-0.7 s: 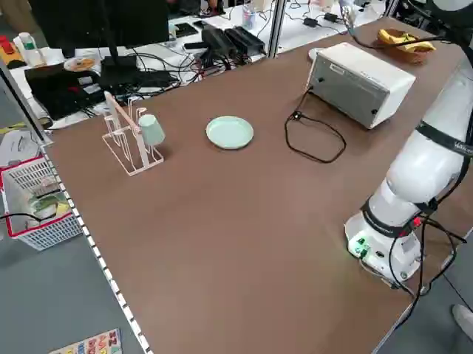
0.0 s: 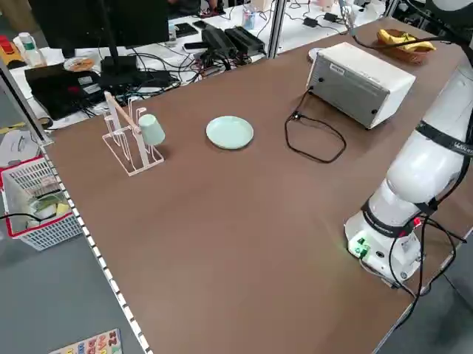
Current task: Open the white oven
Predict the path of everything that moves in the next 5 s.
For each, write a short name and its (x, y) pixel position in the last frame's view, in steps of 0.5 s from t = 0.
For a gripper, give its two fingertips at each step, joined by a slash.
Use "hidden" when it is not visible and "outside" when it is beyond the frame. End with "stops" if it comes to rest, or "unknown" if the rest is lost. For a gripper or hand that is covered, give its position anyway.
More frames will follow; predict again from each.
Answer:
robot gripper: outside outside outside (389, 52)/(374, 42) (388, 58)/(374, 48) (386, 64)/(376, 56) (386, 65)/(380, 60) (390, 65)/(384, 60) (393, 65)/(387, 61) (396, 59)/(387, 53) (400, 48)/(384, 38)

